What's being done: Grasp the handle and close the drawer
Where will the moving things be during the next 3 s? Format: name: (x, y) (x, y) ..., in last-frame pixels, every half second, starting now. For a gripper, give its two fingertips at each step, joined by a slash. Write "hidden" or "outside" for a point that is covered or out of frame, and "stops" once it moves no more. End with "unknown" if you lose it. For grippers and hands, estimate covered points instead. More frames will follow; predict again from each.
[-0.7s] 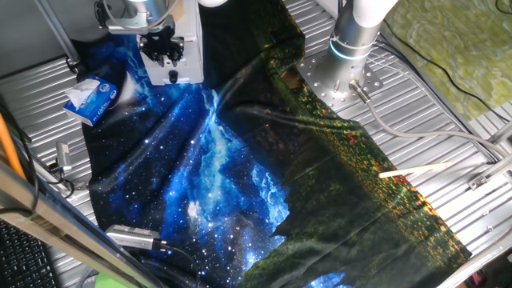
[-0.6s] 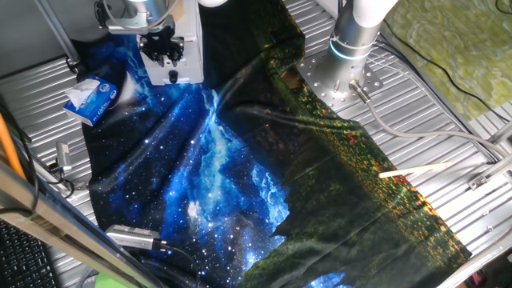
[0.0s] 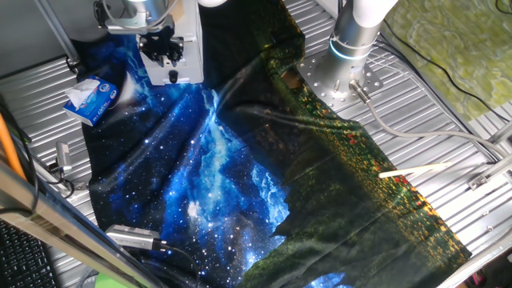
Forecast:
gripper: (172, 65)/(164, 65) (174, 65)/(161, 65) (175, 65)/(156, 66) (176, 66)/(149, 66) (173, 75)/(146, 73) (167, 99)/(148, 96) (162, 125)/(156, 123)

